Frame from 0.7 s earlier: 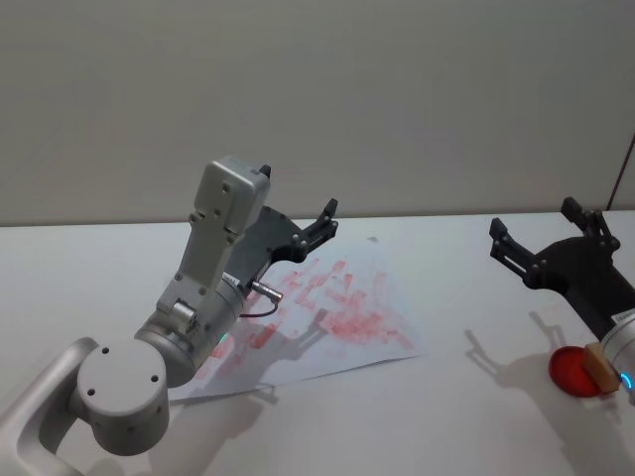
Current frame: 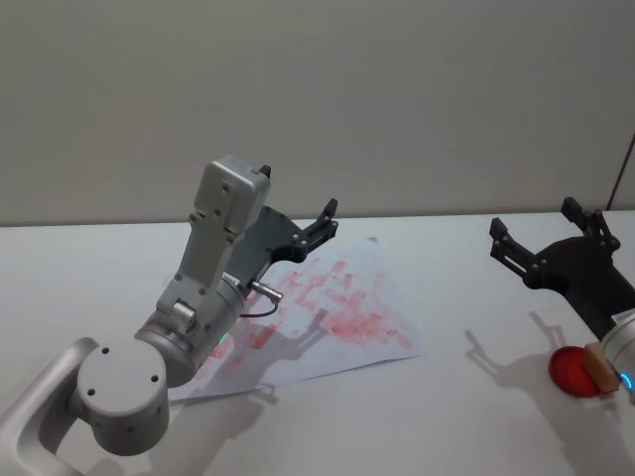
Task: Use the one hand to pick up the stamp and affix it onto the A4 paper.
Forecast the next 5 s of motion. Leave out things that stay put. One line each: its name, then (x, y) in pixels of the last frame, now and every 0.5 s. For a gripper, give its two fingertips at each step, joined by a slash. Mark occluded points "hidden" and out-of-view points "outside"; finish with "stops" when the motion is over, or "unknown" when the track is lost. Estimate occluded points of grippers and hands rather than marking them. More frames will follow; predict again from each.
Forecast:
wooden block stamp: (601, 367) (601, 367) (601, 367) (601, 367) (601, 367) (601, 367) (601, 367) (593, 352) (578, 327) (563, 302) (517, 292)
robot's right gripper: (497, 226)/(564, 205) (503, 229)/(570, 209) (577, 280)/outside (607, 319)/outside (591, 340)/outside (582, 358)/outside (582, 363)/outside (596, 362)/(626, 356) (604, 359)/(618, 356) (580, 313)/(594, 308) (513, 264)/(526, 258)

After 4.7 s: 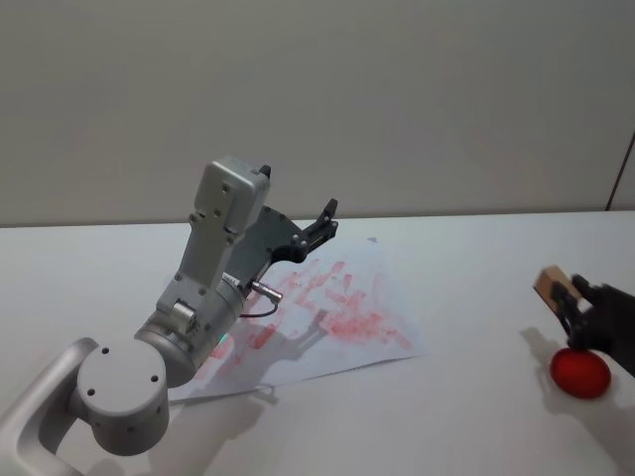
wooden block stamp: (558, 292) (490, 293) (422, 295) (379, 300) (372, 313) (397, 282) (430, 241) (477, 217) (570, 264) (600, 317) (593, 345)
robot's right gripper: (555, 287)/(569, 282) (483, 257)/(495, 251) (407, 271)/(416, 264) (373, 304)/(381, 296) (372, 315)/(380, 307) (372, 308)/(381, 300) (391, 236)/(401, 228) (481, 210)/(493, 204) (580, 269)/(594, 264) (604, 317)/(618, 313) (594, 346)/(607, 342)

